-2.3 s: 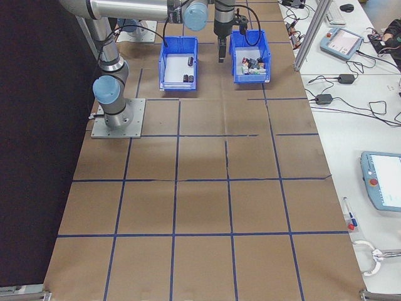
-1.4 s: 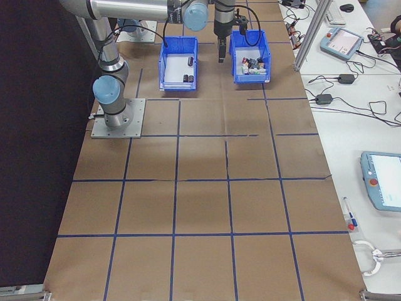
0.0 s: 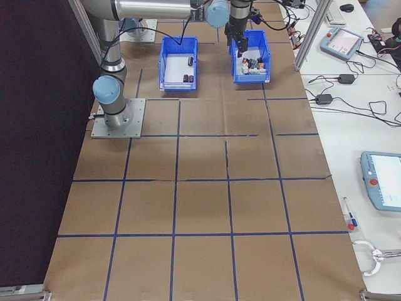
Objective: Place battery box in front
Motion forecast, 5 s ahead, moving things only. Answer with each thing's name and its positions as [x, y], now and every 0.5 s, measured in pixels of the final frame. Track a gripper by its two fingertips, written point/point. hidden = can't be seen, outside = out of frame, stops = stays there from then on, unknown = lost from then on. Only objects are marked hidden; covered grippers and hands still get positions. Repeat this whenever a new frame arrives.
blue bin with dark batteries: [179, 64] [179, 64] [179, 64] [179, 64] [179, 64] [179, 64] [179, 64] [179, 64] [187, 56] [200, 45] [213, 36]
blue bin with colorful buttons: [250, 57] [250, 57] [250, 57] [250, 57] [250, 57] [251, 57] [257, 59] [263, 60] [259, 73] [251, 91] [244, 105]
right gripper: [240, 57]/[229, 50] [254, 41]/[237, 38] [250, 42]/[233, 39] [245, 43]/[228, 42] [241, 45]/[224, 45] [239, 48]/[228, 48] [242, 48]/[235, 48] [245, 48]/[242, 48] [240, 60]/[237, 60] [230, 78]/[228, 78] [221, 91]/[219, 91]
left gripper: outside outside outside outside [177, 39]/[159, 39] [171, 49]/[155, 49] [170, 51]/[155, 51] [168, 53]/[155, 53] [174, 45]/[165, 45] [184, 31]/[178, 31] [195, 21]/[192, 21]

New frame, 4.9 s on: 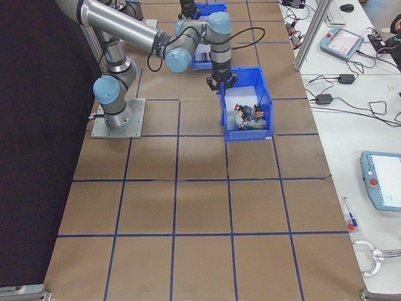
blue bin with dark batteries: [209, 36] [224, 34] [238, 33] [249, 48] [257, 60] [254, 66] stops
blue bin with colorful buttons: [246, 105] [240, 106] [233, 107] [221, 107] [210, 106] [201, 104] [198, 96] [196, 89] [194, 80] [197, 70] [195, 69]
right gripper: [223, 91]/[221, 91] [216, 93]/[214, 93] [209, 95]/[207, 95] [198, 94]/[196, 94] [187, 94]/[185, 94] [179, 92]/[176, 92] [177, 84]/[175, 84] [176, 77]/[173, 77] [175, 69]/[172, 69] [179, 59]/[176, 59] [178, 58]/[175, 58]
left gripper: [190, 21]/[188, 21] [206, 19]/[203, 19] [221, 18]/[218, 18] [232, 31]/[229, 31] [241, 42]/[238, 42] [241, 43]/[239, 43] outside outside outside outside outside

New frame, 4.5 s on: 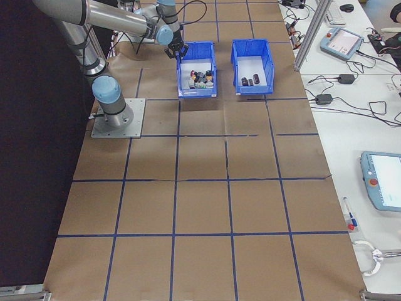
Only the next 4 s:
right gripper: [179, 59]/[176, 59] [178, 58]/[175, 58] [180, 56]/[174, 56] [189, 53]/[172, 54] [203, 55]/[187, 52] [215, 58]/[204, 51] [222, 60]/[218, 52] [224, 61]/[224, 53] [226, 61]/[227, 54]

